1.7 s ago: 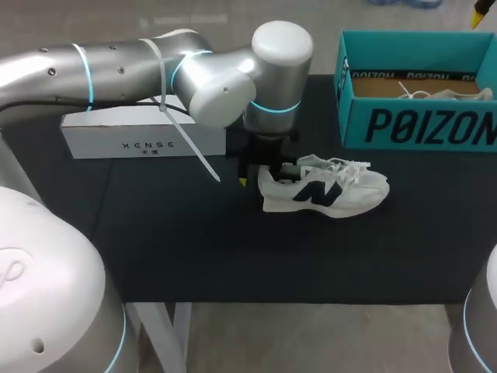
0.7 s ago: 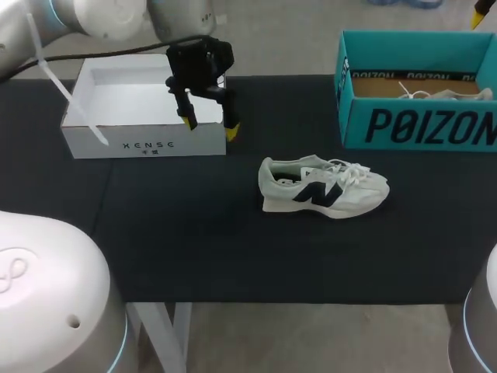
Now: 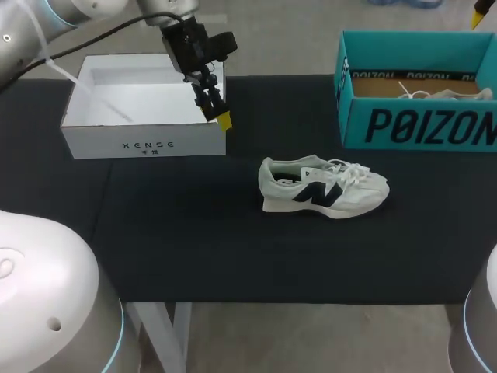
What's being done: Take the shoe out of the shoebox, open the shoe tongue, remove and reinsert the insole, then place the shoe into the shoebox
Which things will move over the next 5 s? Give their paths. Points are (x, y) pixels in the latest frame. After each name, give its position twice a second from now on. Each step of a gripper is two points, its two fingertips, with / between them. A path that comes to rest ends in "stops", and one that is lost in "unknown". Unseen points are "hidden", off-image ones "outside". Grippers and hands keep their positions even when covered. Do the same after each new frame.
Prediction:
robot's left gripper: (212, 122)/(226, 129) (213, 108)/(222, 125) (224, 109)/(232, 134) (226, 112)/(233, 145) (218, 136)/(223, 167) (227, 156)/(231, 187) (242, 173)/(248, 197) (255, 173)/(258, 199) (266, 170)/(269, 196) (276, 175)/(278, 200) (277, 180)/(280, 201)

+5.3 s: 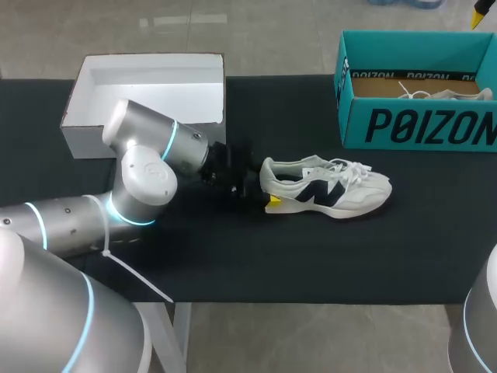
robot's right gripper: (472, 29)/outside (457, 43)/(492, 56) (396, 73)/(435, 78) (398, 77)/(437, 83) (364, 103)/(403, 109) (333, 136)/(372, 135) (299, 154)/(337, 150) (302, 171)/(340, 167) (298, 177)/(334, 170) (318, 169)/(355, 164) (330, 161)/(349, 161)

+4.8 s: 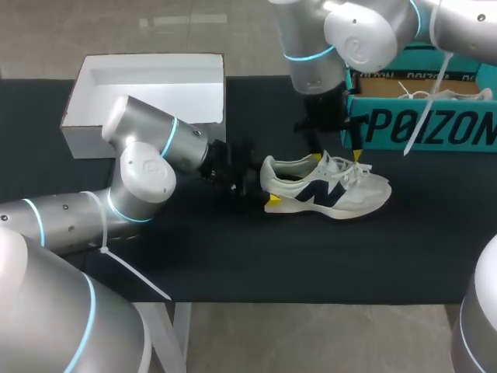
robot's right gripper: (324, 161)/(355, 159) (350, 163)/(353, 163) (377, 165)/(378, 165) (373, 170)/(384, 178) (365, 164)/(397, 184) (344, 124)/(379, 142) (327, 117)/(362, 124) (334, 110)/(357, 105) (337, 105)/(339, 101) (337, 105)/(337, 105) (328, 126)/(328, 126)

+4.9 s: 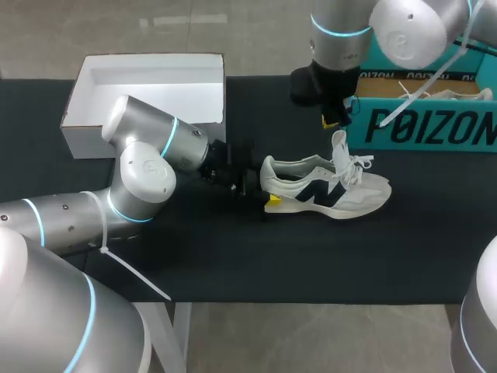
black insole with white logo: (322, 193) (322, 193) (322, 193) (322, 193) (322, 193) (322, 193) (322, 193) (322, 194) (322, 194) (322, 189) (318, 172)
robot's right gripper: (329, 126)/(329, 126) (323, 122)/(323, 122) (322, 132)/(322, 132) (313, 161)/(313, 161) (312, 173)/(312, 173) (308, 181)/(308, 181) (308, 183)/(308, 183) (307, 194)/(308, 185) (308, 200)/(309, 190) (312, 186)/(312, 185) (318, 160)/(318, 159)

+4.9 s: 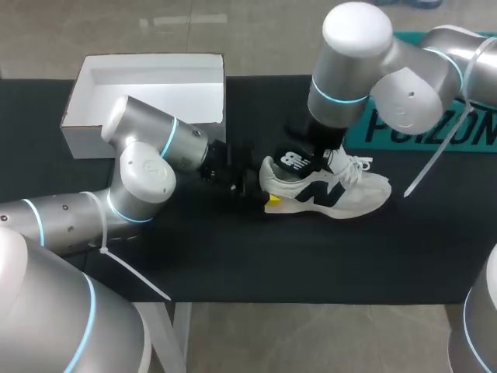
black insole with white logo: (321, 176) (309, 157) (298, 132) (305, 105) (310, 92) (307, 89) (306, 95) (322, 106) (335, 104) stops
robot's right gripper: (318, 166)/(318, 165) (307, 140)/(307, 139) (290, 116)/(290, 115) (301, 88)/(301, 87) (324, 75)/(325, 74) (338, 76)/(339, 76) (315, 72)/(315, 72) (330, 81)/(331, 81) (347, 83)/(347, 82) (343, 82)/(343, 82) (343, 82)/(343, 82)

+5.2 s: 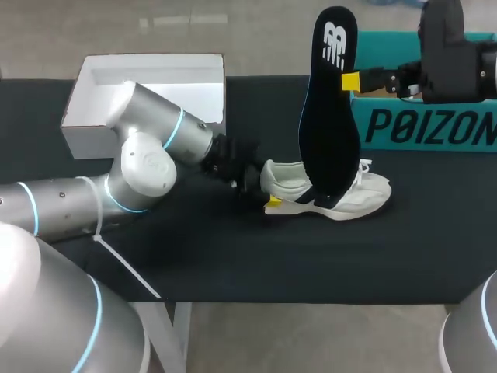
white sneaker with black logo: (325, 189) (325, 189) (325, 189) (325, 189) (325, 189) (325, 189) (325, 189) (325, 188) (318, 181) (311, 168) (304, 165)
robot's left gripper: (277, 178)/(279, 204) (273, 166)/(273, 192) (274, 159)/(275, 185) (278, 154)/(280, 178) (281, 153)/(283, 178) (290, 143)/(295, 168) (303, 151)/(305, 176) (311, 160)/(313, 168) (310, 164)/(310, 165) (300, 142)/(300, 142) (302, 145)/(301, 145)

